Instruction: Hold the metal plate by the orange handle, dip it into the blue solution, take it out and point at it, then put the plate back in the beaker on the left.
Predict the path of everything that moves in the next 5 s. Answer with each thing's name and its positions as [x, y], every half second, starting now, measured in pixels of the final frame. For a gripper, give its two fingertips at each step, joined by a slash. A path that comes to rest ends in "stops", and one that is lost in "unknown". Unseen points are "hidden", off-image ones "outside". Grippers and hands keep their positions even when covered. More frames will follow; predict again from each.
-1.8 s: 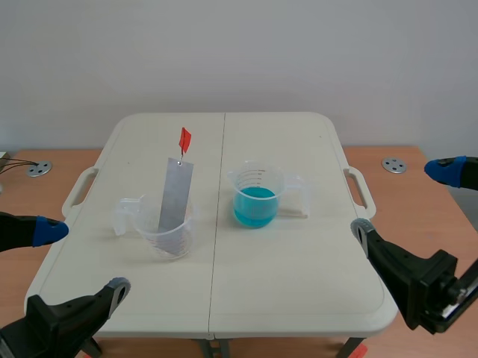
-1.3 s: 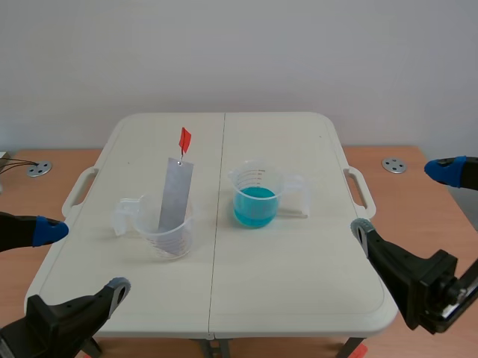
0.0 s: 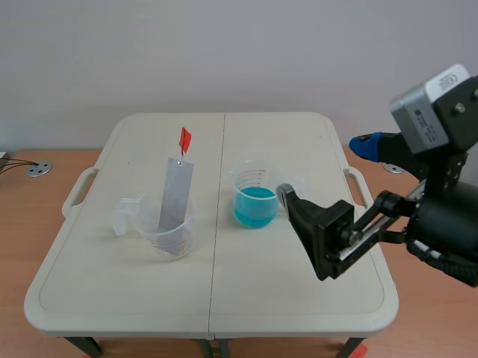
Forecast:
metal plate with orange handle: [175, 200] [175, 200] [175, 200] [175, 200] [175, 200] [175, 200] [172, 200] [167, 199] [160, 187] [156, 153] [168, 115]
robot's right gripper: [292, 187]/[359, 148] [236, 162]/[300, 133] [211, 168]/[268, 146] [182, 152]/[237, 135] [164, 144]/[217, 129] [180, 138]/[203, 131] [191, 134]/[193, 134] [163, 138]/[164, 137] [155, 126]/[156, 126] [140, 103]/[141, 102] [144, 35]/[146, 34]

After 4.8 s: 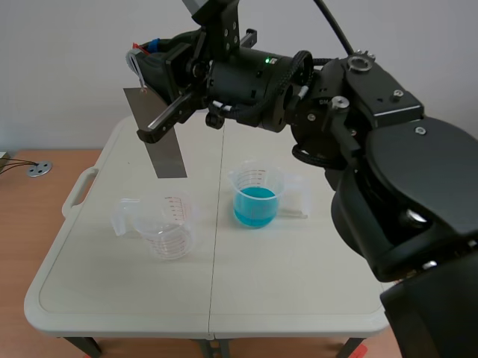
metal plate with orange handle: [156, 127] [185, 98] [243, 84] [264, 89] [277, 85] [272, 89] [272, 89] [271, 89] [270, 89] [271, 99] [273, 123]
robot's left gripper: outside outside outside [61, 279]/[61, 279] [111, 194]/[111, 194] [187, 169]/[187, 169] [226, 153]/[226, 153] [231, 151]/[231, 151] [227, 147]/[227, 147] [113, 152]/[113, 152] outside
robot's right gripper: [139, 56]/[140, 55] [178, 6]/[180, 5] outside outside outside [282, 0]/outside [282, 0]/outside [282, 0]/outside [282, 0]/outside [280, 2]/[281, 1] [277, 54]/[278, 53]

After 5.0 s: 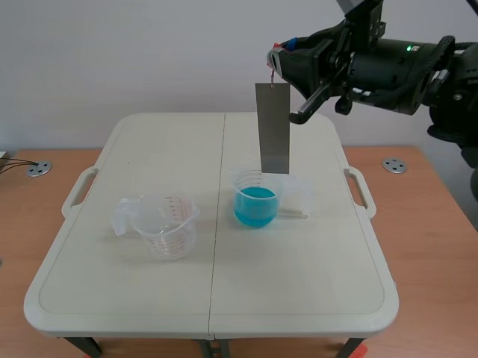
metal plate with orange handle: [273, 123] [270, 140] [266, 158] [262, 175] [262, 175] [262, 175] [263, 175] [265, 173] [266, 169] [268, 146] [268, 113]
robot's right gripper: [277, 54]/[278, 53] [271, 87]/[272, 86] [269, 112]/[270, 111] [271, 130]/[272, 129] [271, 130]/[272, 129] [271, 133]/[272, 132] [271, 133]/[272, 132] [274, 131]/[275, 130] [272, 114]/[273, 113] [276, 83]/[277, 81] [276, 40]/[277, 39]

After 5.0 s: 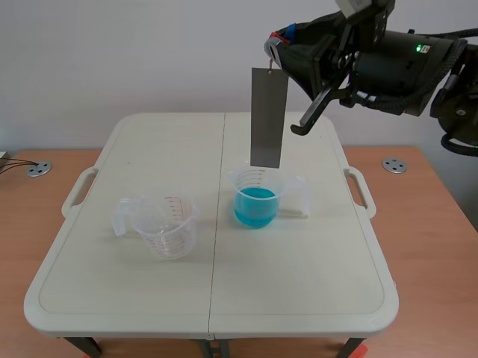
metal plate with orange handle: [268, 113] [273, 102] [271, 103] [272, 102] [271, 102] [270, 102] [269, 102] [267, 98] [256, 85] [217, 85] [157, 103]
robot's left gripper: outside [12, 185]/[12, 185] [160, 160]/[160, 160] [220, 171]/[220, 171] [241, 163]/[241, 163] [243, 160]/[243, 160] [224, 160]/[224, 160] [83, 165]/[83, 165] outside outside outside
robot's right gripper: [276, 40]/[277, 39] [281, 27]/[283, 25] [281, 26]/[282, 25] [281, 26]/[282, 25] [281, 26]/[282, 25] [281, 26]/[282, 25] [281, 26]/[282, 25] [280, 22]/[282, 20] [270, 2]/[272, 1] outside [141, 11]/[143, 9]

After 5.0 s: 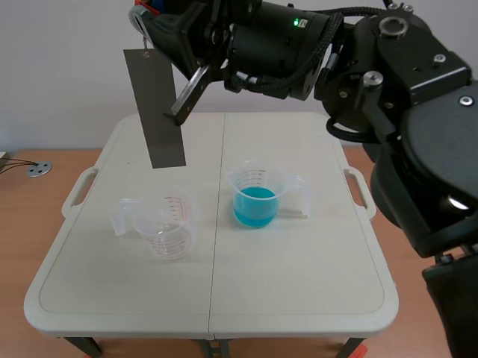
metal plate with orange handle: [157, 103] [131, 119] [130, 122] [141, 144] [152, 172] [157, 190] [162, 208] [168, 203] [171, 201] stops
robot's left gripper: outside outside outside outside outside outside outside outside outside outside outside/[34, 222]
robot's right gripper: [141, 11]/[143, 9] [109, 28]/[111, 26] [107, 31]/[109, 29] [123, 64]/[125, 63] [140, 101]/[142, 100] [151, 137]/[152, 136] [157, 155]/[158, 154] [152, 158]/[184, 134] [165, 135]/[216, 101] [220, 120]/[271, 86] [284, 184]/[332, 138]

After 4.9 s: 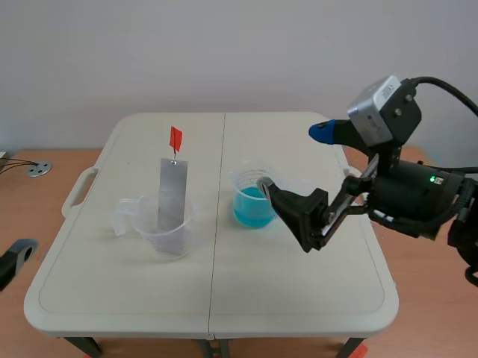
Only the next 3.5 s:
robot's left gripper: outside/[26, 245] [39, 130]/[97, 190] [86, 133]/[140, 194] stops
robot's right gripper: [268, 177]/[316, 133] [320, 210]/[369, 159] [350, 205]/[404, 154] stops

